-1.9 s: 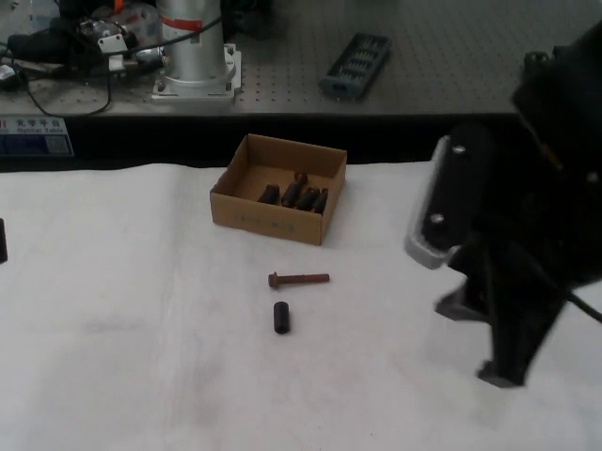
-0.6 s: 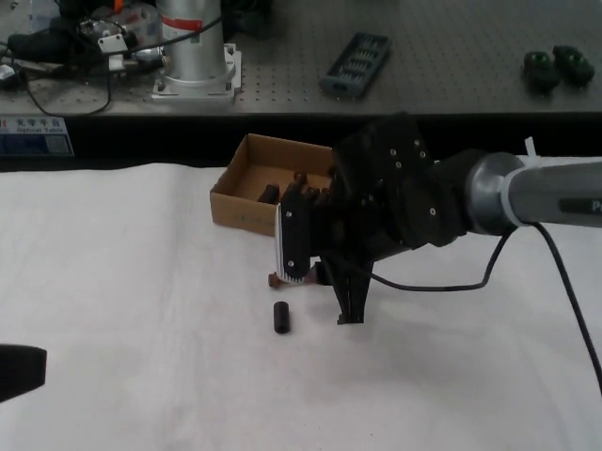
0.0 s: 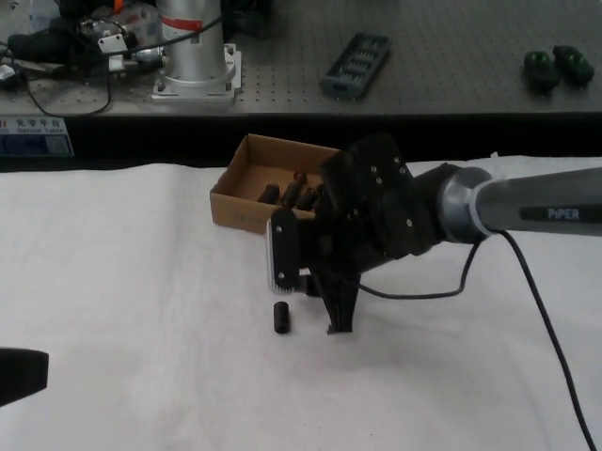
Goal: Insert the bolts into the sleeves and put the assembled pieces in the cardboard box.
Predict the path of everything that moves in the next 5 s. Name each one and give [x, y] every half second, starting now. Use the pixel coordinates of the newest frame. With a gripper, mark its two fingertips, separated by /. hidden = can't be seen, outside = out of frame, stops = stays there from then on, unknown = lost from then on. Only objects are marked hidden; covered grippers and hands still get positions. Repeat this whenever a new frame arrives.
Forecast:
rusty brown bolt: hidden [299, 279] hidden hidden [299, 279] [298, 277] [292, 272] [303, 267] [394, 281] [498, 325] [512, 326]
robot's left gripper: outside/[21, 363] outside/[20, 357] outside/[20, 353] outside/[20, 352] outside/[20, 348] outside/[20, 331] outside/[20, 329] outside/[20, 325] [39, 315]/[73, 313] [229, 315]/[264, 308] [283, 306]/[316, 300]
robot's right gripper: [297, 279]/[296, 253] [293, 288]/[291, 263] [288, 293]/[286, 268] [295, 287]/[294, 273] [300, 284]/[299, 270] [295, 280]/[294, 266] [291, 283]/[290, 278] [294, 244]/[295, 239] [400, 293]/[402, 288] [506, 326]/[509, 319] [533, 327]/[536, 321]

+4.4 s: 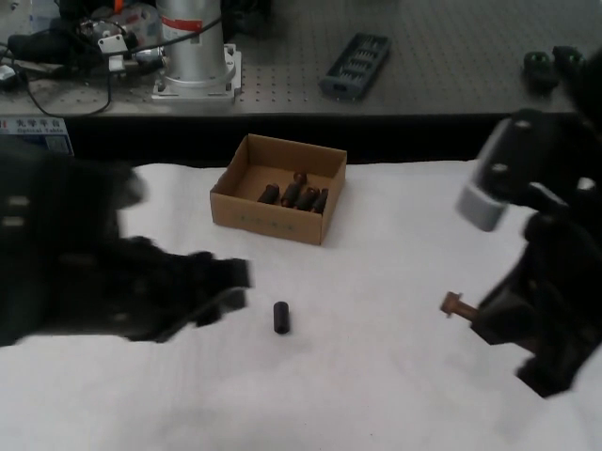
rusty brown bolt: [495, 325] [509, 326] [523, 327] [537, 328] [539, 323] [542, 318] [484, 287] [386, 240] [309, 168] [297, 128] [293, 106]
black cylindrical sleeve: [281, 318] [281, 318] [281, 318] [281, 318] [284, 320] [286, 322] [283, 326] [278, 333] [270, 295] [282, 217] [286, 179]
robot's left gripper: [203, 310]/[238, 303] [285, 307]/[317, 301] [278, 317]/[310, 312] [286, 313]/[318, 308] [290, 320]/[310, 316] [294, 327]/[309, 323] [322, 343]/[335, 338] [292, 343]/[305, 347] [273, 298]/[277, 303] [283, 211]/[286, 213] [282, 187]/[285, 188]
robot's right gripper: [488, 320]/[491, 314] [533, 327]/[536, 321] [533, 327]/[536, 321] [533, 327]/[536, 321] [536, 325]/[540, 318] [538, 316]/[542, 310] [531, 302]/[535, 296] [388, 230]/[393, 228] [295, 137]/[300, 139] [286, 98]/[290, 102] [290, 90]/[294, 94]

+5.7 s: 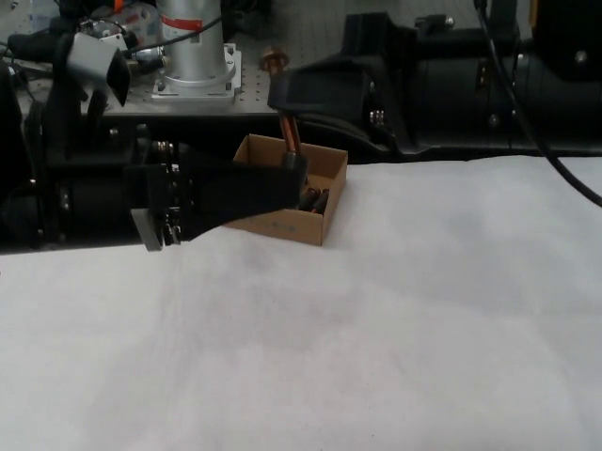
rusty brown bolt: [284, 106] [288, 102] [289, 98] [286, 100] [277, 122] [273, 150] [276, 160] [279, 168] [287, 192] stops
black cylindrical sleeve: [292, 176] [293, 164] [287, 147] [281, 132] [277, 120] [276, 131] [279, 147] [281, 160] [288, 187] stops
robot's left gripper: [288, 189]/[291, 189] [285, 171]/[290, 170] [279, 159]/[286, 158] [272, 138]/[279, 136] [276, 150]/[282, 149] [263, 117]/[271, 118] [274, 148]/[283, 148] [288, 149]/[296, 147] [282, 155]/[301, 150] [307, 121]/[307, 121] [216, 145]/[217, 145]
robot's right gripper: [277, 90]/[281, 94] [282, 87]/[286, 91] [288, 83]/[292, 86] [284, 89]/[289, 92] [271, 115]/[299, 126] [292, 154]/[324, 165] [480, 198]/[493, 198] [490, 201]/[492, 201] [493, 200]/[495, 200] [513, 250]/[516, 249] outside

